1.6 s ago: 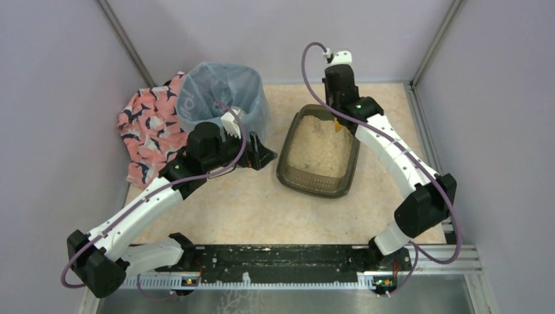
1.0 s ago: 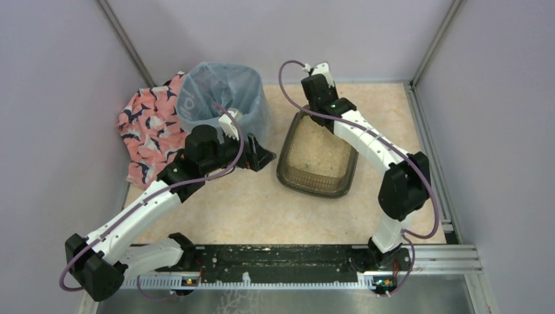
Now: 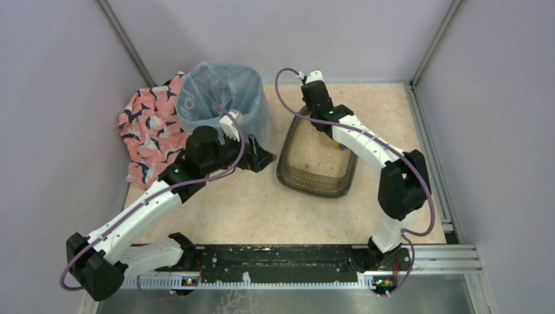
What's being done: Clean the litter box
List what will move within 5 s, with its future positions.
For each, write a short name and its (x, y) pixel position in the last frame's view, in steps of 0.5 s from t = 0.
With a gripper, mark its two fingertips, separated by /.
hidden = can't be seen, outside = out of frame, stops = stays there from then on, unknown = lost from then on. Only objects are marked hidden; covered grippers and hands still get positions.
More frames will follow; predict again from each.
robot's right gripper: (321, 111)/(324, 110) (326, 102)/(330, 101) (329, 110)/(332, 110) (332, 108)/(336, 107) (335, 113)/(339, 112) (331, 110)/(334, 109) (328, 109)/(332, 109) (331, 115)/(334, 115) (337, 121)/(340, 121) (336, 126)/(338, 127) (347, 124)/(348, 125)

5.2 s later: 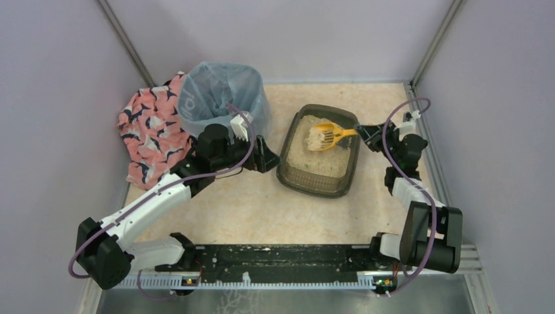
yellow litter scoop: (332, 135) (336, 133) (335, 136) (331, 140) (332, 139) (332, 139) (335, 137) (335, 130) (319, 102) (296, 79) (261, 79)
robot's left gripper: (266, 154)/(283, 160) (268, 155)/(284, 160) (270, 154)/(286, 159) (271, 152)/(287, 157) (275, 152)/(291, 159) (279, 152)/(295, 160) (266, 141)/(282, 151) (249, 138)/(268, 146) (217, 132)/(239, 134) (204, 139)/(227, 139) (199, 143)/(222, 143)
robot's right gripper: (356, 126)/(357, 127) (365, 127)/(365, 128) (365, 132)/(365, 133) (361, 134)/(361, 136) (361, 133)/(361, 134) (358, 133)/(358, 134) (359, 129)/(360, 130) (366, 125)/(366, 126) (360, 92)/(360, 93) (325, 63)/(326, 65) (279, 56)/(280, 57)

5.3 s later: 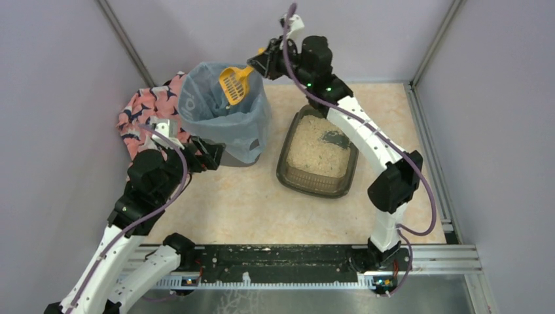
yellow litter scoop: (240, 79) (253, 95) (292, 114) (331, 133) (337, 144) (328, 151) (322, 155) (325, 155) (328, 149) stops
robot's left gripper: (200, 143)/(223, 143) (202, 145)/(226, 145) (208, 146)/(230, 147) (223, 143)/(244, 148) (226, 144)/(246, 148) (223, 143)/(244, 147) (224, 143)/(245, 148) (224, 143)/(244, 147) (225, 143)/(246, 147) stops
robot's right gripper: (249, 61)/(251, 60) (250, 65)/(253, 63) (339, 47)/(341, 46) (351, 108)/(354, 108) (351, 132)/(355, 133) (337, 140)/(340, 140) (326, 148)/(327, 149) (340, 146)/(341, 147) (346, 135)/(347, 137) (348, 138)/(349, 139) (355, 123)/(357, 123)

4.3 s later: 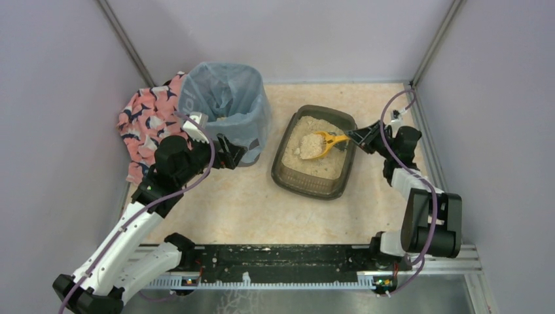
yellow litter scoop: (324, 143) (328, 145) (331, 146) (332, 146) (324, 140) (317, 140) (311, 145) (311, 149) (311, 153) (314, 152) (319, 147)
robot's right gripper: (347, 132)/(348, 133) (355, 133)/(357, 135) (349, 132)/(351, 132) (342, 131)/(345, 131) (336, 123)/(339, 123) (326, 128)/(328, 129) (326, 141)/(328, 142) (322, 158)/(324, 159) (320, 154)/(321, 155) (332, 152)/(333, 154) (344, 147)/(344, 149)

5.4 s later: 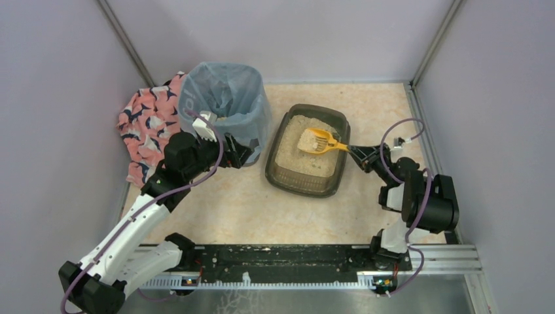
yellow litter scoop: (323, 143) (320, 144) (324, 142) (321, 143) (322, 145) (324, 146) (324, 147) (325, 139) (324, 108) (299, 76) (256, 72)
robot's right gripper: (348, 146)/(348, 148) (347, 146)/(347, 148) (351, 145)/(351, 147) (349, 146)/(349, 147) (349, 148)/(349, 149) (350, 149)/(350, 151) (349, 149)/(350, 151) (354, 140)/(355, 141) (353, 109)/(354, 111) (330, 74)/(330, 75) (280, 64)/(281, 65)

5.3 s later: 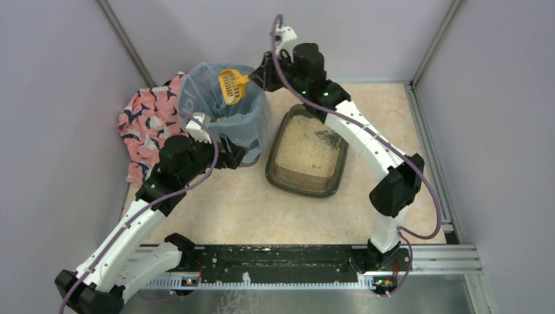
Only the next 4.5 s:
yellow litter scoop: (238, 84) (246, 79) (320, 48) (316, 89) (312, 131) (304, 132) (302, 130) (306, 132) (304, 135) (298, 137)
robot's right gripper: (250, 75)/(253, 74) (251, 75)/(254, 72) (338, 51)/(342, 51) (338, 127)/(341, 128) (328, 131)/(330, 131) (317, 121)/(319, 122) (315, 127)/(317, 127) (319, 123)/(322, 123) (317, 131)/(320, 131) (303, 132)/(305, 132)

